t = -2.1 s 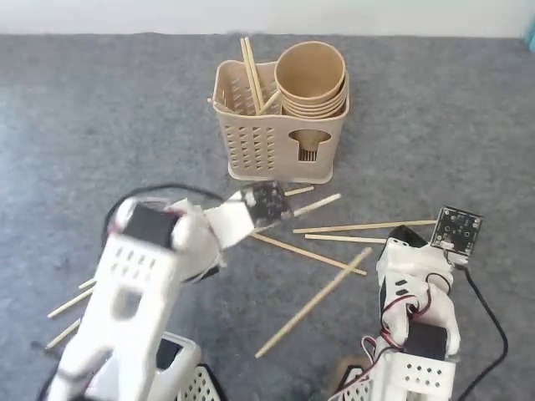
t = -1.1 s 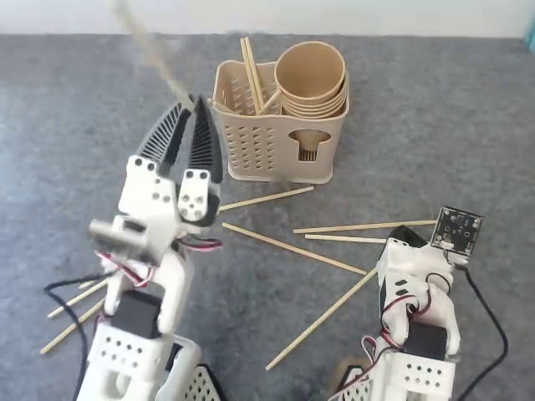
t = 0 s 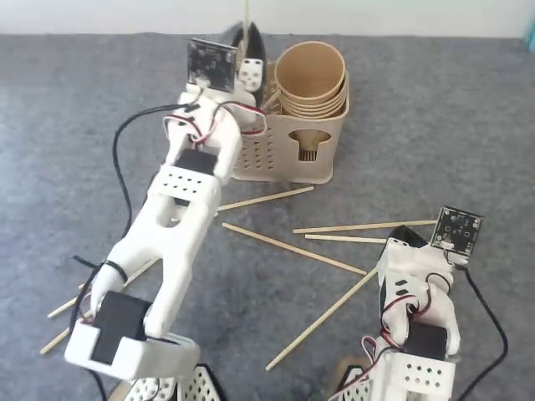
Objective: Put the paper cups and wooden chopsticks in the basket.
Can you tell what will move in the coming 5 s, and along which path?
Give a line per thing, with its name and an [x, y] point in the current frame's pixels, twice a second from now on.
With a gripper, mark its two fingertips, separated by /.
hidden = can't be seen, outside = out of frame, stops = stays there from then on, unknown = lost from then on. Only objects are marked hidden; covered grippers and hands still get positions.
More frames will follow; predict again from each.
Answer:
wooden chopstick: [245, 48] [253, 70] [261, 92] stops
wooden chopstick: [324, 317] [324, 317] [324, 317] [324, 317] [324, 317] [324, 317] [324, 317] [324, 317] [324, 317] [341, 327] [356, 288]
left gripper: [242, 23]/[252, 22] [195, 48]/[227, 48] [147, 74]/[201, 74] [132, 162]/[182, 161] [117, 244]/[163, 242] [116, 241]/[162, 238] stops
right gripper: [396, 228]/[404, 226] [395, 230]/[403, 227] [395, 231]/[402, 229] [386, 243]/[399, 241] [374, 257]/[395, 256] [358, 269]/[385, 264] [355, 272]/[384, 266] [364, 270]/[391, 267] [366, 270]/[392, 268] [369, 265]/[381, 266] [371, 238]/[379, 240]

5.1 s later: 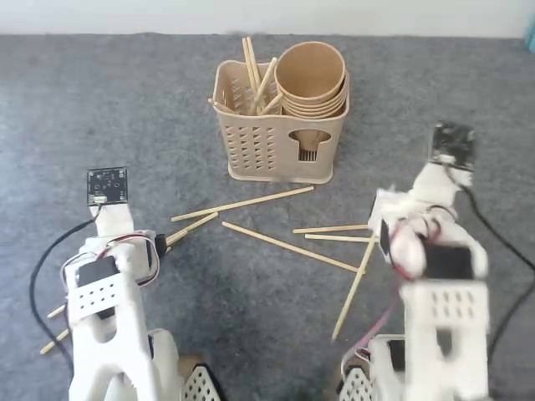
wooden chopstick: [261, 92] [261, 92] [261, 92] [260, 98] [259, 103] stops
wooden chopstick: [359, 277] [352, 136] [283, 50] [275, 74] [268, 98] [264, 112] stops
wooden chopstick: [118, 274] [118, 274] [118, 274] [118, 274] [118, 274] [118, 274] [118, 274] [118, 274] [118, 274] [116, 279] [108, 283]
left gripper: [117, 241]/[164, 237] [117, 241]/[164, 237] [117, 241]/[164, 237] [118, 241]/[165, 238] [118, 241]/[165, 239] [122, 245]/[168, 251] [133, 252]/[166, 275] [135, 249]/[162, 273] [139, 249]/[162, 273] [140, 253]/[156, 269] [136, 255]/[142, 261]
right gripper: [371, 231]/[380, 233] [385, 80]/[397, 83] [304, 0]/[316, 0] [316, 55]/[331, 55] [329, 109]/[346, 109] [382, 176]/[399, 179] [391, 228]/[408, 230] [386, 240]/[404, 243] [389, 236]/[406, 239] [391, 233]/[406, 237] [392, 232]/[406, 236]

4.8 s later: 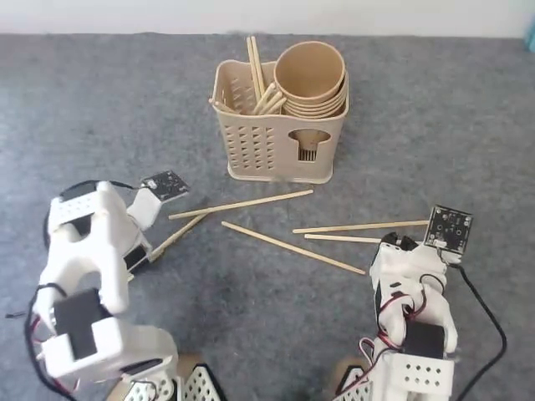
wooden chopstick: [112, 287] [103, 278] hidden [131, 54] [189, 31] [223, 82] [229, 107] stops
left gripper: [140, 259]/[146, 265] [130, 249]/[136, 256] [134, 193]/[142, 199] [127, 75]/[136, 73] [162, 10]/[173, 9] [195, 3]/[223, 3] [147, 39]/[202, 34] [110, 173]/[165, 173] [135, 240]/[175, 254] [147, 250]/[172, 263] [139, 253]/[169, 267]

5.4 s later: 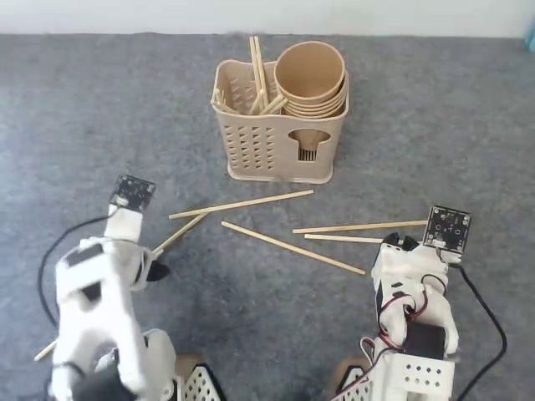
wooden chopstick: [147, 259] [142, 261] [130, 246] [102, 139] [132, 73] [176, 27] [219, 38] [243, 77] [243, 82] stops
wooden chopstick: [99, 305] [102, 312] [97, 303] hidden hidden [197, 48] [232, 63] [239, 79] stops
left gripper: [130, 256]/[168, 271] [132, 259]/[154, 270] [125, 248]/[134, 254] [100, 159]/[111, 160] [112, 73]/[124, 73] [138, 0]/[149, 0] [192, 0]/[203, 0] [221, 37]/[266, 43] [182, 62]/[237, 64] [135, 151]/[187, 148] [171, 211]/[202, 221]

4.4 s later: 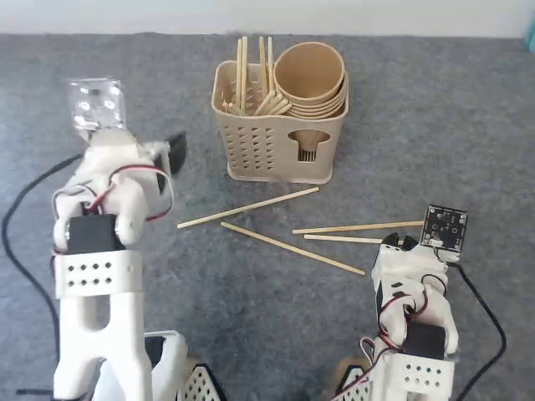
wooden chopstick: [247, 208] [247, 208] [248, 207] [250, 227] [261, 238] [279, 231] [271, 202] [226, 140] [180, 78] [221, 48] [235, 69]
wooden chopstick: [293, 248] [293, 248] [293, 248] [293, 248] [298, 259] [306, 278] [310, 289] stops
left gripper: [130, 136]/[185, 131] [159, 209]/[196, 213] [192, 211]/[214, 226] [209, 238]/[219, 248] [220, 254]/[225, 262] [229, 249]/[234, 256] [227, 221]/[233, 227] [211, 160]/[219, 163] [194, 99]/[204, 98] [223, 51]/[232, 50] [222, 40]/[263, 47]

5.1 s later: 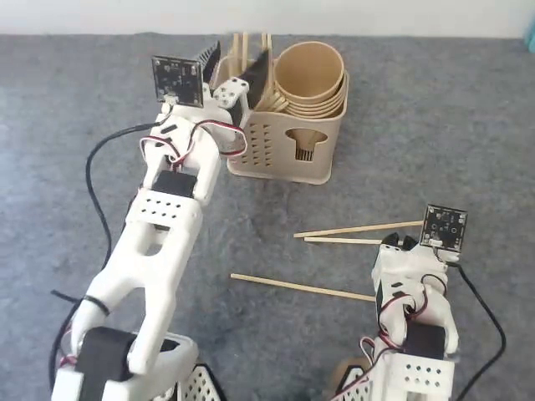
wooden chopstick: [308, 288] [308, 288] [308, 288] [308, 288] [308, 288] [308, 288] [308, 290] [307, 293] [307, 295] [286, 275] [259, 249]
left gripper: [220, 40]/[268, 48] [189, 54]/[254, 59] [119, 143]/[178, 133] [73, 210]/[126, 190] [65, 237]/[113, 214] stops
right gripper: [395, 232]/[408, 236] [395, 232]/[408, 236] [376, 242]/[391, 243] [348, 256]/[364, 251] [304, 276]/[320, 262] [264, 289]/[279, 270] [260, 287]/[270, 272] [260, 280]/[265, 274] [254, 280]/[259, 273] [234, 253]/[240, 246] [211, 219]/[217, 211]

